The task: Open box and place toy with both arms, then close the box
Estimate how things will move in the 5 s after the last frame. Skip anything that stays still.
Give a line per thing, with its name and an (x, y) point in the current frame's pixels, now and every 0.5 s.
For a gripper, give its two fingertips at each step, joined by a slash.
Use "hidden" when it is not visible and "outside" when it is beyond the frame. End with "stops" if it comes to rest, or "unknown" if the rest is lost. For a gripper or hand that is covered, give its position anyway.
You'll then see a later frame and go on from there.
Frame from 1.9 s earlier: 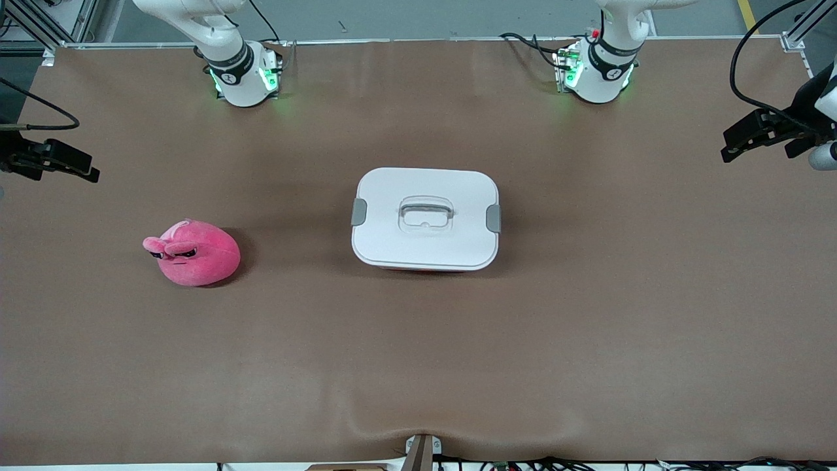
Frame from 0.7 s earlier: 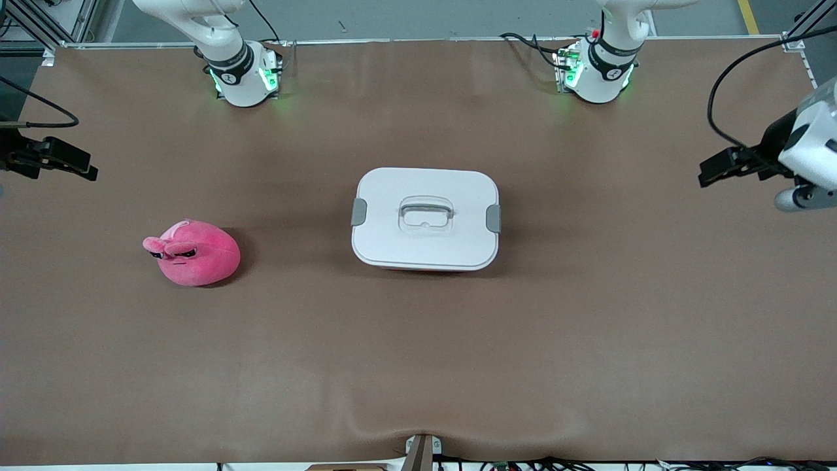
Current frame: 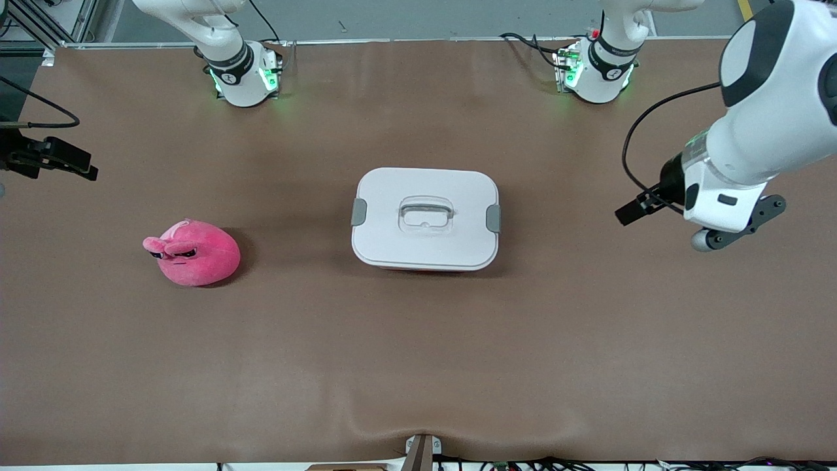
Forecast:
robot's left gripper: (621, 219)/(661, 195) (583, 232)/(617, 202) (536, 244)/(559, 206) (484, 243)/(496, 203) (442, 244)/(447, 205) (426, 237)/(426, 198) (420, 225)/(419, 189) (430, 225)/(429, 193) (428, 221)/(428, 192) (427, 212)/(427, 202) (427, 209)/(427, 207)
robot's right gripper: (40, 173)/(94, 175) (41, 173)/(95, 175) (45, 174)/(98, 175) (49, 173)/(103, 174) (72, 181)/(122, 166) (110, 220)/(151, 197) (150, 253)/(180, 224) (167, 263)/(187, 228) (179, 262)/(195, 227) (179, 256)/(189, 236) (183, 251)/(185, 246)

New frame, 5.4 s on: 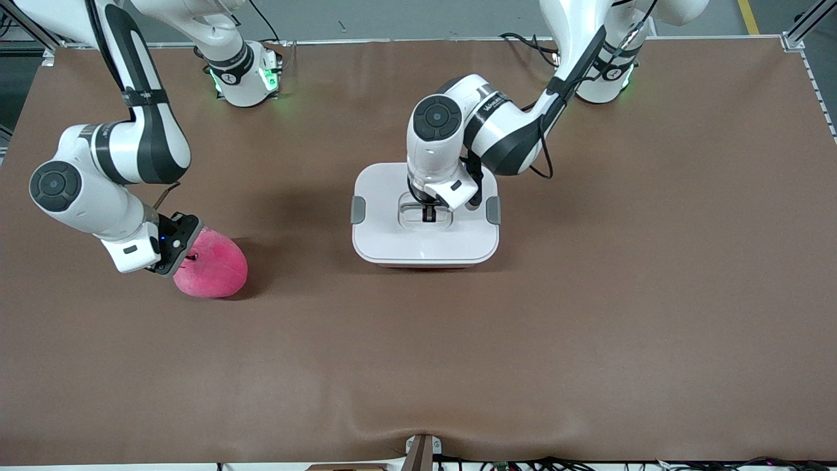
white box lid with handle: (425, 213) (450, 212) (512, 231) (592, 257) (629, 252) (627, 249) (626, 249) (625, 249) (625, 249) (625, 249) (618, 247)
pink plush toy: (207, 262) (213, 255) (254, 242) (320, 223) (377, 205) (392, 201) (397, 207) (402, 216) (411, 219) (422, 220) (427, 220)
robot's left gripper: (427, 209)/(427, 206) (440, 195)/(441, 193) (524, 240)/(524, 236) (605, 258)/(604, 255) (638, 249)/(638, 246) stops
robot's right gripper: (185, 255)/(188, 250) (185, 251)/(189, 246) (217, 237)/(222, 233) (301, 211)/(307, 208) (367, 192)/(373, 190) (383, 188)/(389, 187) (386, 198)/(391, 197) (389, 216)/(395, 216) (421, 216)/(427, 216) (453, 214)/(458, 213) (451, 223)/(466, 221)

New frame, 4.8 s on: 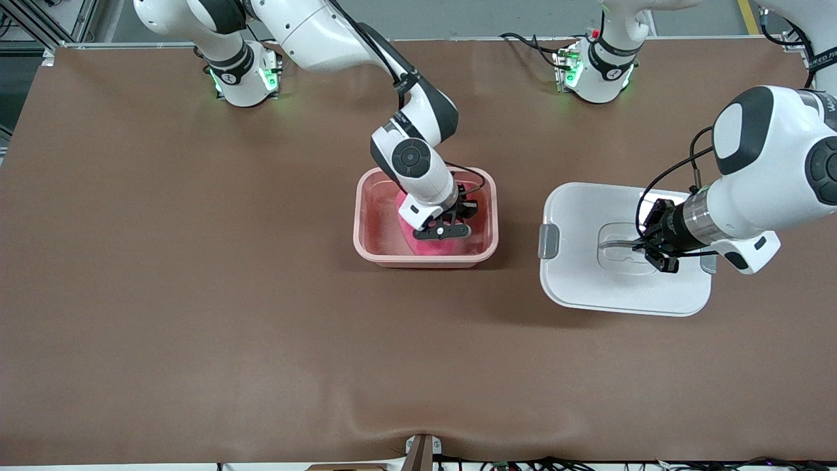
white box lid with handle: (625, 249) (609, 245) (594, 241) (567, 237) (494, 228) (452, 224) (434, 222) (429, 216) (428, 209) stops
robot's left gripper: (637, 249)/(637, 246) (637, 249)/(637, 246) (632, 248)/(631, 245) (579, 237)/(579, 234) (497, 222)/(497, 219) (445, 214)/(445, 212) (435, 214)/(434, 211) (425, 204)/(425, 202) stops
robot's right gripper: (455, 220)/(461, 220) (445, 225)/(476, 222) (412, 227)/(452, 226) (289, 246)/(328, 242) (190, 231)/(228, 224) (87, 194)/(132, 191) (19, 161)/(73, 159) (21, 153)/(76, 154) (35, 159)/(91, 158) (28, 160)/(83, 161) (26, 161)/(81, 162)

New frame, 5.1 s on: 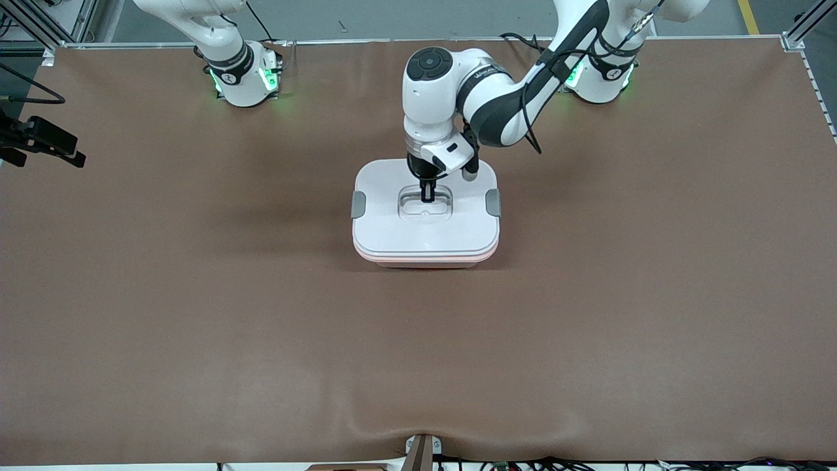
robot's left gripper: (426, 201)/(426, 199) (426, 203)/(426, 200) (429, 205)/(429, 203) (427, 207)/(427, 204) (427, 207)/(427, 205) (425, 214)/(425, 200) (443, 220)/(447, 185) (504, 255)/(513, 215) (570, 268)/(592, 230) (607, 262)/(646, 235) (637, 257)/(687, 243)

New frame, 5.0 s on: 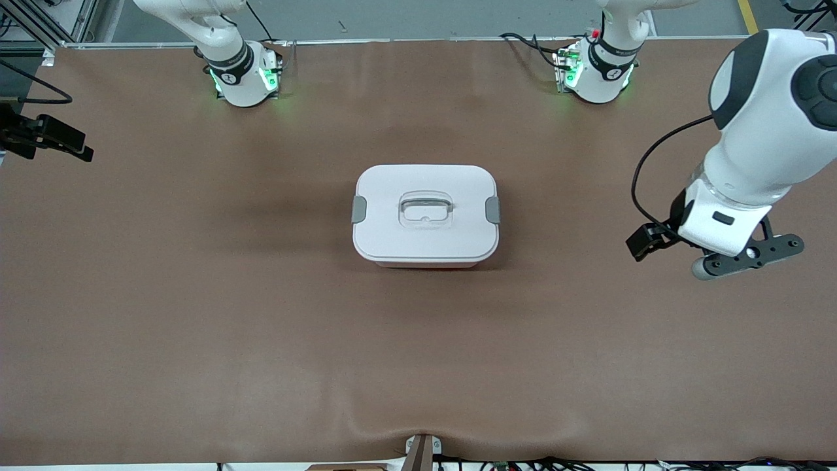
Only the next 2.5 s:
robot's left gripper: (637, 257)/(687, 243) (662, 253)/(715, 241) (689, 238)/(743, 231) (736, 203)/(792, 198) (734, 166)/(789, 163) (735, 152)/(792, 149)

